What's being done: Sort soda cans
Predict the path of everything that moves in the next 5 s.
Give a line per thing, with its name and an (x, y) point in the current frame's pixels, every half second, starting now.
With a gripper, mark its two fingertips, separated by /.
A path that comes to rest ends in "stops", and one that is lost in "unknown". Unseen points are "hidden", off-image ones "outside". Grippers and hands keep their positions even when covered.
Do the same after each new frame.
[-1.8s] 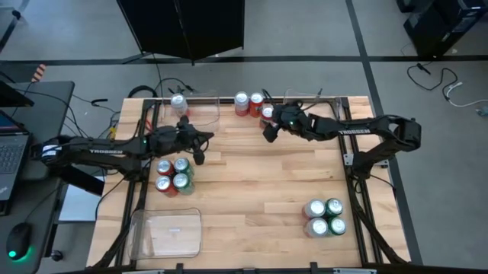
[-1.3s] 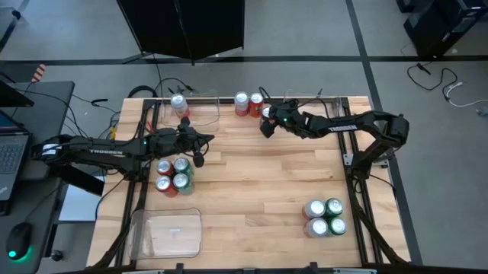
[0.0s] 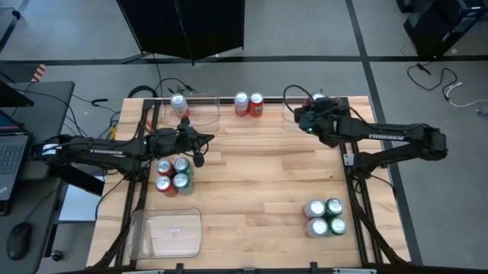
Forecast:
orange soda can: (314, 104) (295, 111) (302, 113) (312, 112) stops
clear plastic bin: (312, 110) (303, 114) (297, 117) (299, 116) stops
robot's right gripper: (309, 99)/(324, 98) (280, 113)/(293, 109) (302, 106)/(316, 105) (311, 108)/(324, 109) (307, 104)/(325, 105) (301, 97)/(317, 95) (300, 111)/(301, 111) (308, 112)/(308, 112) (310, 112)/(310, 112) (274, 110)/(277, 108) (264, 108)/(274, 99)

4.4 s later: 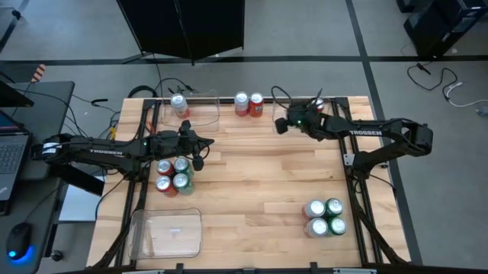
orange soda can: (256, 105) (256, 105) (256, 105) (256, 105) (256, 105) (256, 108) (257, 109) (257, 109) (268, 94) (292, 98) (297, 105)
robot's right gripper: (284, 111)/(286, 110) (265, 107)/(274, 100) (252, 107)/(262, 97) (249, 105)/(258, 94) (250, 105)/(259, 94) (251, 106)/(259, 96) (252, 110)/(262, 98) (253, 110)/(261, 101) (262, 91)/(273, 84) (288, 93)/(301, 90) (294, 98)/(307, 98)

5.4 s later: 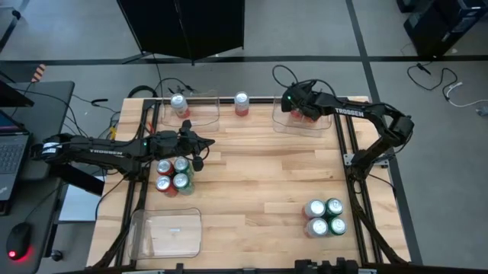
silver and red soda can: (242, 104) (242, 104) (242, 104) (242, 104) (242, 104) (242, 104) (242, 104) (242, 104) (238, 103) (228, 100) (218, 97)
robot's left gripper: (215, 141)/(215, 141) (214, 142)/(214, 142) (214, 141)/(214, 142) (214, 142)/(214, 142) (214, 142)/(214, 142) (213, 142)/(213, 142) (211, 127)/(211, 127) (213, 111)/(213, 111) (204, 104)/(204, 104) (203, 103)/(203, 103) (199, 93)/(199, 93)
robot's right gripper: (294, 100)/(308, 99) (286, 90)/(302, 88) (265, 118)/(266, 118) (291, 137)/(291, 137) (313, 133)/(313, 133) (312, 129)/(312, 129) (263, 131)/(263, 130) (239, 107)/(245, 102) (234, 102)/(245, 91) (238, 103)/(246, 96) (215, 96)/(223, 86)

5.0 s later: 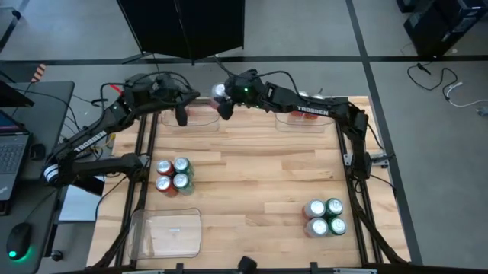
silver and red soda can: (218, 97) (213, 106) (222, 113) (230, 114) (222, 112) (221, 111) (221, 111) (221, 111) (225, 112) (234, 113) (242, 112)
silver and red soda can: (180, 106) (180, 106) (189, 109) (206, 114) (207, 114) (207, 113) (207, 113) (207, 113) (210, 114) (219, 114) (226, 113)
clear plastic bin: (191, 112) (191, 112) (202, 116) (220, 121) (221, 121) (220, 120) (220, 120) (220, 120) (223, 121) (232, 121) (240, 120)
robot's left gripper: (199, 93)/(199, 93) (192, 92)/(192, 92) (192, 92)/(192, 92) (192, 94)/(192, 94) (192, 94)/(192, 94) (193, 95)/(193, 95) (193, 97)/(193, 97) (205, 117)/(205, 117) (208, 129)/(208, 129) (210, 133)/(210, 133) (211, 138)/(211, 138)
robot's right gripper: (215, 96)/(223, 86) (210, 105)/(217, 95) (219, 116)/(226, 105) (220, 112)/(228, 102) (220, 112)/(228, 103) (216, 112)/(225, 103) (222, 102)/(231, 93) (237, 114)/(238, 113) (251, 113)/(251, 113) (263, 109)/(263, 109) (227, 137)/(227, 137)

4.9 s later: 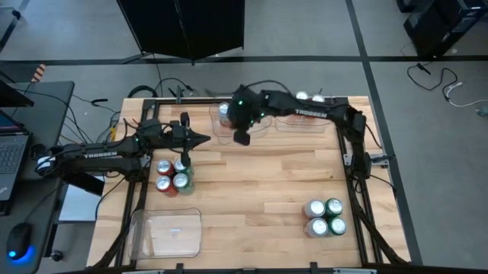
silver and red soda can: (241, 113) (244, 107) (246, 103) stops
silver and red soda can: (226, 115) (228, 107) (229, 103) stops
clear plastic bin: (240, 122) (241, 115) (241, 110) stops
robot's left gripper: (211, 138)/(211, 138) (211, 138)/(211, 138) (211, 138)/(211, 138) (209, 143)/(209, 143) (203, 147)/(203, 147) (197, 138)/(197, 138) (189, 137)/(189, 137) stops
robot's right gripper: (230, 130)/(230, 130) (220, 135)/(220, 135) (229, 121)/(229, 121) (227, 130)/(227, 130) (210, 174)/(210, 173) (188, 188)/(189, 179) (182, 188)/(187, 169) (182, 190)/(186, 172) (183, 185)/(185, 176) (184, 189)/(185, 180) (198, 212)/(197, 203)

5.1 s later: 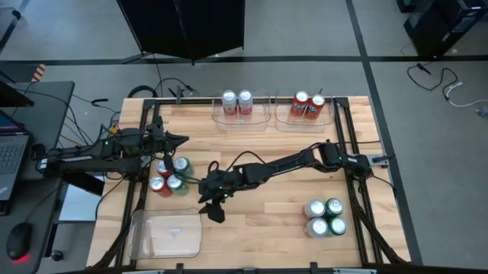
clear plastic bin: (165, 234) (165, 234) (165, 234) (165, 234) (165, 234) (165, 234) (165, 234) (165, 234) (169, 230) (185, 212) (194, 201)
robot's left gripper: (189, 138)/(189, 138) (189, 138)/(189, 138) (191, 145)/(191, 145) (196, 157)/(196, 157) (195, 188)/(195, 188) (192, 204)/(192, 205) (197, 202)/(195, 213) (197, 204)/(195, 216) (199, 207)/(199, 209) (213, 185)/(213, 185) (217, 148)/(217, 148)
robot's right gripper: (199, 212)/(199, 203) (196, 210)/(197, 202) (210, 200)/(210, 198) (234, 189)/(234, 189) (245, 189)/(245, 189) stops

